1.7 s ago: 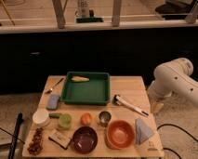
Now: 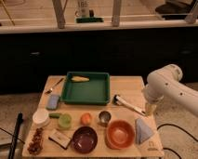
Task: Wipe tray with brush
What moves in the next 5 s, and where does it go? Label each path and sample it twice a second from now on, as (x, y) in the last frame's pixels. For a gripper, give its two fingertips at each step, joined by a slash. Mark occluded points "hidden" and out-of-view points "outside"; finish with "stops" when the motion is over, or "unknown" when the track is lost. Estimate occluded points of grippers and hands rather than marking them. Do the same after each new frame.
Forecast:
robot's right gripper: (148, 116)/(143, 94) (146, 117)/(141, 96) (144, 117)/(139, 97) (143, 118)/(138, 98) (143, 118)/(139, 99) (143, 118)/(139, 100) (143, 118)/(140, 101) (142, 119)/(138, 101) (138, 118)/(135, 100) (136, 117)/(135, 101) (135, 113)/(135, 107)

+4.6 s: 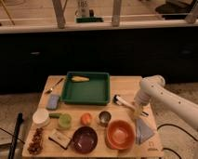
white dish brush with black bristles: (130, 105) (131, 104) (131, 102) (132, 101) (132, 99) (133, 98) (134, 96) (134, 95) (132, 92) (129, 90) (125, 87)
robot's right gripper: (136, 116)/(135, 103) (135, 112)/(135, 108) (136, 111)/(136, 110) (140, 109)/(140, 107) (143, 106)/(144, 105) (143, 102)/(143, 101) (141, 102)/(141, 100) (141, 98)/(141, 96) (139, 95)/(139, 94) (136, 91)/(136, 90) (130, 89)/(130, 88)

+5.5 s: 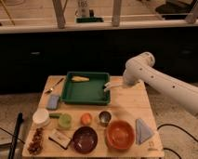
white dish brush with black bristles: (121, 85) (117, 85) (113, 84) (108, 84) (106, 84) (104, 85) (102, 86) (100, 87) (105, 85) (105, 81) (99, 80)
robot's right gripper: (124, 87)/(124, 86) (119, 86)/(119, 85) (117, 85)/(116, 84) (113, 85)/(113, 84) (111, 86)/(111, 85) (109, 86)/(108, 85) (106, 87)/(106, 86) (105, 88)/(105, 87) (110, 87)/(110, 86) (111, 82)/(111, 81) (103, 80)/(103, 79)

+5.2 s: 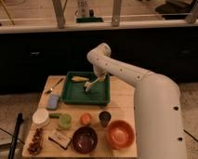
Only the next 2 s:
white dish brush with black bristles: (96, 81) (96, 89) (103, 85) (102, 81) (95, 83)
robot's right gripper: (100, 82)/(100, 81) (102, 88)/(101, 87) (111, 86)/(111, 85) (109, 79)/(108, 78) (99, 81)/(99, 80)

